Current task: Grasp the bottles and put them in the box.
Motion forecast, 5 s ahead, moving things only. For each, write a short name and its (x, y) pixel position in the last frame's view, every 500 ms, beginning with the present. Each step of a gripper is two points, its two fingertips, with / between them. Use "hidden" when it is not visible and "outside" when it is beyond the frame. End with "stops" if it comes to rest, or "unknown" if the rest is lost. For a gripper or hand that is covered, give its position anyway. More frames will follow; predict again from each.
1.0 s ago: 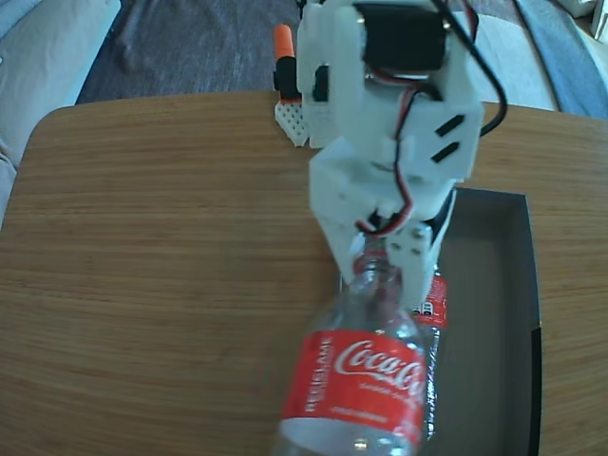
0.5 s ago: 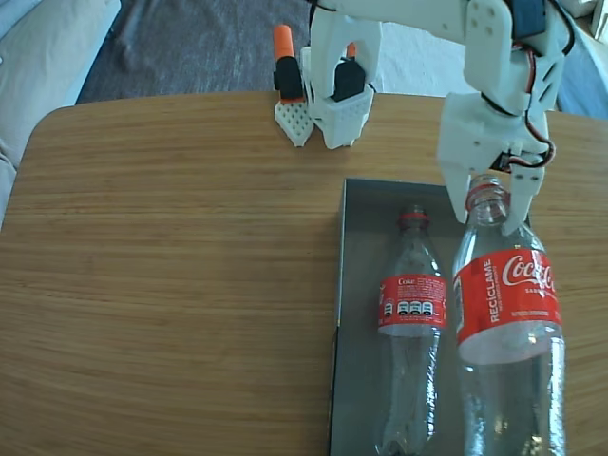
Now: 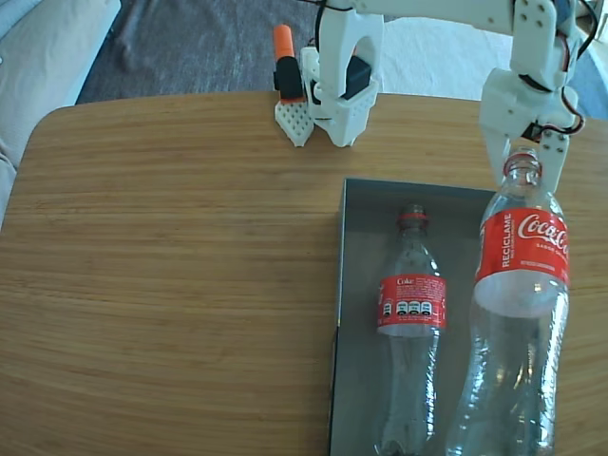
clear Coca-Cola bottle with red label: (516, 317) (540, 331) (511, 337) (500, 339) (486, 340) (475, 342) stops
gripper: (509, 189)/(532, 198) (520, 210)/(542, 218) (487, 221)/(507, 228) (476, 216)/(495, 224) (475, 213)/(516, 234) (400, 265)/(421, 291) (262, 282)/(262, 282) (251, 240)/(251, 241) (264, 235)/(264, 235) (273, 225)/(273, 226) (267, 214)/(267, 214)

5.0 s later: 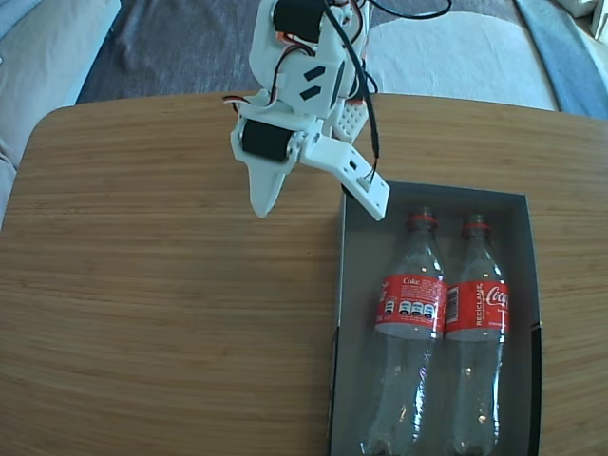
gripper: (267, 214)/(267, 214) (295, 213)/(295, 213) (296, 210)/(296, 210) (282, 208)/(282, 208) stops

